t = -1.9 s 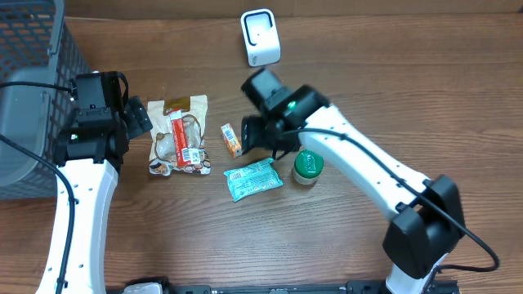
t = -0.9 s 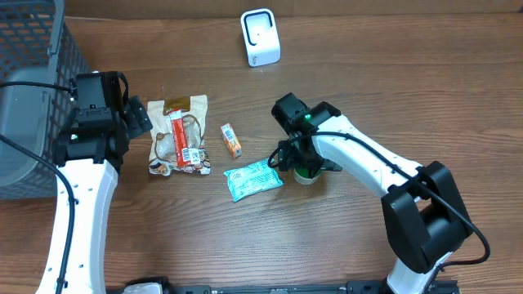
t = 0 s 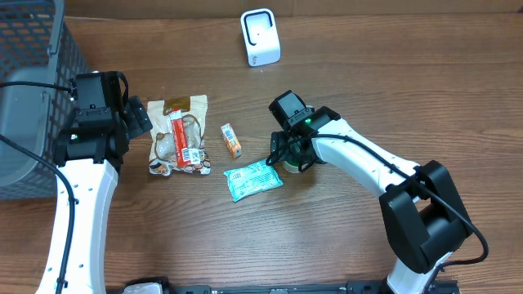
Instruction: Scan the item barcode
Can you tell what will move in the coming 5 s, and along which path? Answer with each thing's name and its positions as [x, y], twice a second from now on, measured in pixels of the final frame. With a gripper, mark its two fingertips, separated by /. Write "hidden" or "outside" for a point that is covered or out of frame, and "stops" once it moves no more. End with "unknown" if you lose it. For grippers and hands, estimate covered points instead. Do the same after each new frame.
jar with green lid: [295, 158] [296, 157] [295, 154] [297, 154] [297, 153] [298, 153] [298, 150] hidden hidden [254, 16] [262, 17]
robot's right gripper: [278, 154]/[310, 154] [283, 156]/[308, 157] [281, 151]/[310, 152] [283, 156]/[315, 152] [280, 149]/[311, 147] [285, 155]/[309, 154] [280, 138]/[304, 137] [274, 107]/[299, 107] [246, 40]/[271, 39] [245, 14]/[268, 12] [252, 31]/[273, 29]

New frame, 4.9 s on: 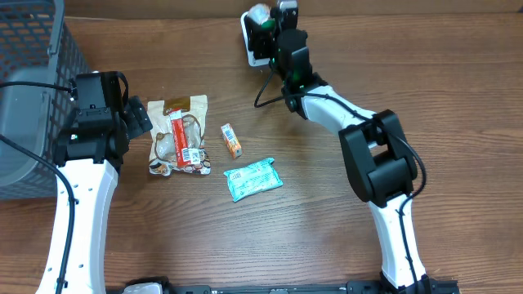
jar with green lid: [261, 17] [264, 18] [266, 18] hidden hidden hidden [391, 152] stops
robot's right gripper: [251, 23]/[273, 21] [257, 8]/[278, 6] [255, 19]/[275, 18] outside [352, 84]/[377, 94] [384, 142]/[403, 157] [381, 143]/[411, 168] [338, 101]/[375, 119] [213, 155]/[249, 148] [201, 177]/[205, 176] [195, 172]/[199, 171]

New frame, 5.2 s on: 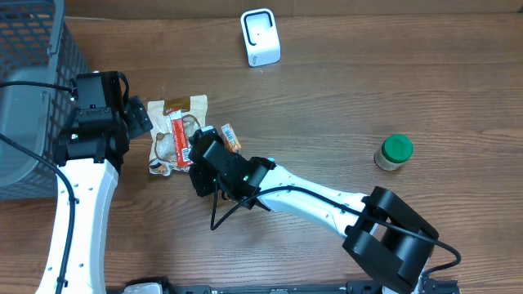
robot's right gripper: [192, 174]/[203, 170] [191, 175]/[206, 169] [192, 173]/[206, 167] [196, 174]/[216, 164] [189, 168]/[208, 158] [191, 157]/[209, 150] [198, 166]/[210, 162] [195, 170]/[206, 165] [201, 169]/[201, 169] [191, 159]/[191, 159] [176, 146]/[176, 146]

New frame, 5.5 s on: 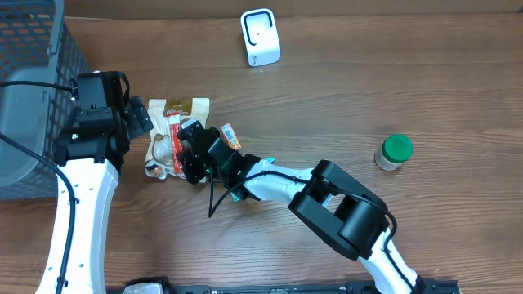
red stick packet: [177, 145] [178, 160] [180, 171] [179, 170] [179, 170] [179, 171] [180, 174] [195, 140] [276, 129] [297, 140] [297, 140]
beige and brown snack pouch: [177, 139] [177, 155] [180, 166] stops
robot's right gripper: [180, 158]/[180, 158] [186, 177]/[186, 177] [176, 172]/[180, 169] [164, 151]/[178, 140] [166, 153]/[179, 144] [171, 164]/[181, 156] [176, 162]/[176, 161] [195, 123]/[195, 123] [297, 116]/[297, 116] [299, 114]/[320, 123] [316, 142]/[320, 144]

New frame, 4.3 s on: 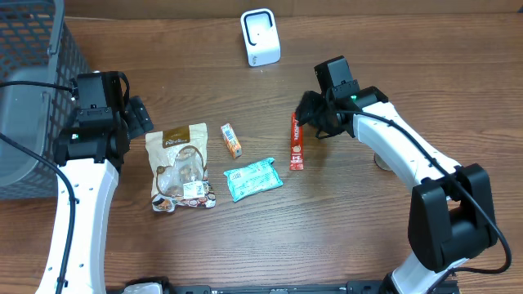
red stick packet: [297, 140] [297, 140] [297, 140] [297, 140] [297, 140] hidden hidden [280, 130] [279, 130] [278, 130] [279, 142]
robot's right gripper: [297, 112]/[317, 120] [313, 133]/[319, 136] [320, 162]/[324, 164] [316, 159]/[321, 162] [305, 156]/[311, 158] [274, 153]/[282, 156] [306, 148]/[310, 150] [275, 150]/[278, 152] [274, 118]/[274, 118] [296, 107]/[297, 107] [305, 147]/[308, 148]

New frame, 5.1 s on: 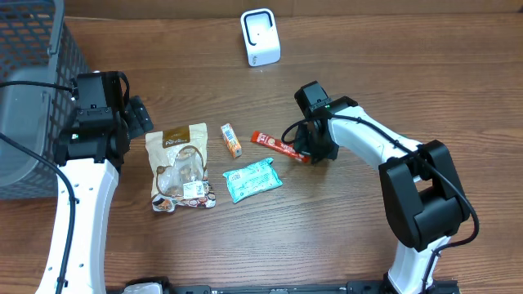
red stick packet: [280, 147] [284, 152] [284, 152] [284, 152] [284, 152] [283, 152] [276, 147] [268, 142] [259, 125] [246, 92] [237, 57]
robot's right gripper: [307, 155]/[310, 156] [296, 155]/[304, 157] [294, 163]/[305, 160] [292, 164]/[304, 160] [290, 164]/[302, 160] [289, 167]/[296, 164] [291, 168]/[296, 166] [289, 160]/[289, 160] [260, 147]/[260, 147] [248, 123]/[248, 123] [241, 73]/[241, 73]

